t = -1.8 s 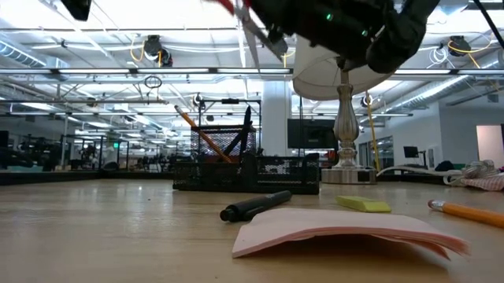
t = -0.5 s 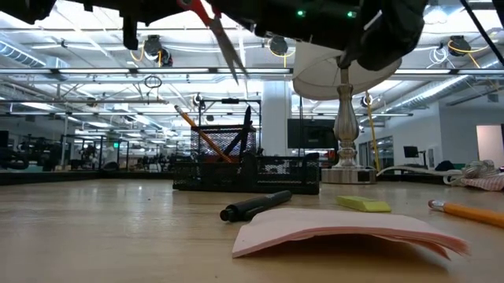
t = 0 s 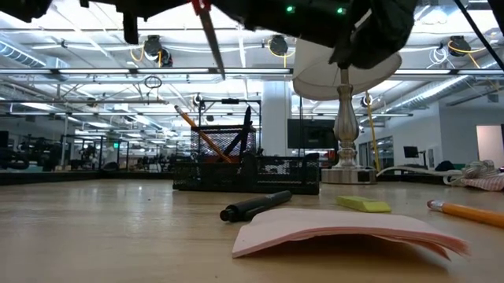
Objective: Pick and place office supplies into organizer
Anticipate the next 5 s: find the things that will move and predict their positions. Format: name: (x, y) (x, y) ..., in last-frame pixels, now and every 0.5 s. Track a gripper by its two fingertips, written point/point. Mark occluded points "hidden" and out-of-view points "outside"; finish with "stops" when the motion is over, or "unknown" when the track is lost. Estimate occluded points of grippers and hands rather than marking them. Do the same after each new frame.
red-handled scissors: (206, 17) (234, 24) (218, 46) (210, 78) (204, 131) stops
robot's right gripper: outside (227, 2)/(228, 4) (213, 37)/(214, 38) (205, 69)/(206, 70) (202, 72)/(205, 74) (190, 30)/(192, 33) (290, 13)/(280, 20) (424, 114)/(409, 117) (380, 109)/(382, 117) (410, 132)/(423, 141) (413, 179)/(446, 196)

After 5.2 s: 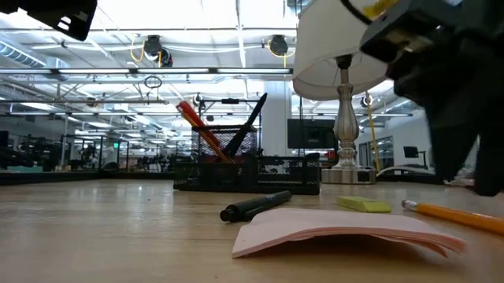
orange pencil: (465, 218) (462, 219) (467, 217) (468, 217) (468, 217) (465, 215) (455, 212) (445, 209) (441, 208) stops
robot's left gripper: outside (86, 18)/(74, 10) (76, 21)/(64, 12) (76, 22)/(63, 14) (75, 24)/(63, 16) (74, 27)/(61, 19) (76, 27)/(63, 20) (77, 28)/(65, 20) (75, 38)/(63, 32) (80, 38)/(68, 31) outside
robot's right gripper: (435, 172)/(468, 185) (432, 198)/(460, 205) (378, 187)/(403, 196) (398, 163)/(422, 171) (412, 205)/(437, 210) (463, 231)/(467, 231) (419, 204)/(421, 204) (316, 127)/(316, 127) (344, 125)/(344, 126) (340, 145)/(350, 157) (383, 151)/(392, 161)

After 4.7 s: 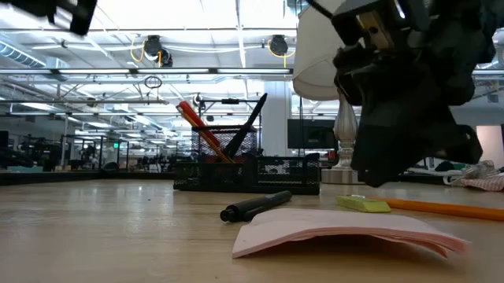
orange pencil: (441, 208) (441, 208) (441, 208) (441, 208) (441, 208) (441, 208) (441, 208) (444, 208) (443, 207) (428, 197) (414, 188)
yellow eraser: (363, 204) (363, 204) (363, 204) (363, 204) (363, 204) (363, 204) (363, 204) (371, 199) (376, 197) stops
robot's left gripper: outside outside (49, 62)/(37, 59) (50, 71)/(38, 70) stops
robot's right gripper: (356, 162)/(367, 174) (392, 131)/(399, 139) (416, 142)/(422, 148) (422, 145)/(428, 150) (445, 151)/(452, 150) (369, 142)/(378, 141) (371, 180)/(387, 177) (390, 205)/(402, 200) (401, 206)/(402, 205) (363, 176)/(364, 176) (323, 116)/(323, 116)

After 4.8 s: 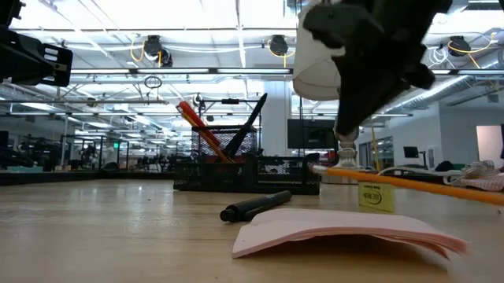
orange pencil: (414, 185) (415, 192) (415, 199) (416, 203) (415, 202) (409, 197) (395, 185) (343, 152) (263, 100) (225, 99) (215, 135)
robot's right gripper: (337, 130)/(337, 130) (325, 125)/(325, 125) (347, 165)/(350, 166) (340, 183)/(345, 183) (344, 208)/(348, 206) (346, 209)/(347, 208) (326, 182)/(326, 182) (270, 132)/(271, 133) (222, 54)/(222, 54) (216, 37)/(217, 38) (215, 50)/(215, 50)

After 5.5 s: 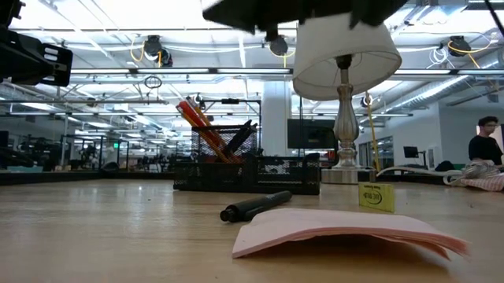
yellow eraser: (376, 197) (376, 197) (376, 197) (376, 197) (377, 196) (378, 196) (385, 199) (395, 204) (398, 204) (371, 190) (264, 145)
robot's right gripper: (204, 21)/(204, 21) outside (317, 71)/(317, 71) (338, 114)/(338, 114) (343, 119)/(365, 134) (365, 157)/(390, 163) (368, 181)/(391, 184) (378, 208)/(401, 206) (394, 211)/(406, 210) (366, 192)/(374, 192) (250, 136)/(257, 140)

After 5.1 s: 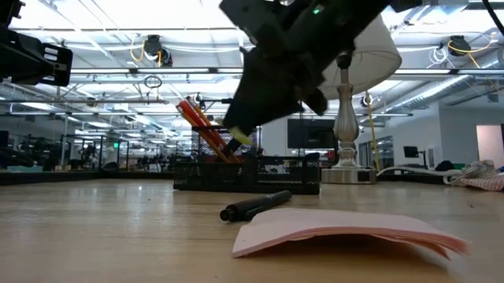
yellow eraser: (239, 134) (222, 141) (209, 158) (205, 178) stops
pink sticky note pad: (346, 230) (346, 230) (346, 230) (346, 230) (346, 230) (346, 230) (346, 230) (346, 230) (329, 224) (300, 214) (282, 208)
thick black pen: (256, 206) (256, 206) (256, 206) (256, 206) (256, 206) (256, 206) (256, 206) (256, 206) (253, 204) (248, 200) (245, 198)
robot's right gripper: (229, 123)/(236, 127) (204, 124)/(209, 124) (210, 140)/(216, 139) (205, 137)/(218, 134) (221, 122)/(232, 124) outside (494, 156)/(412, 122) (435, 247)/(376, 195) (371, 217)/(361, 204) (329, 163)/(329, 163) (322, 166)/(315, 155)

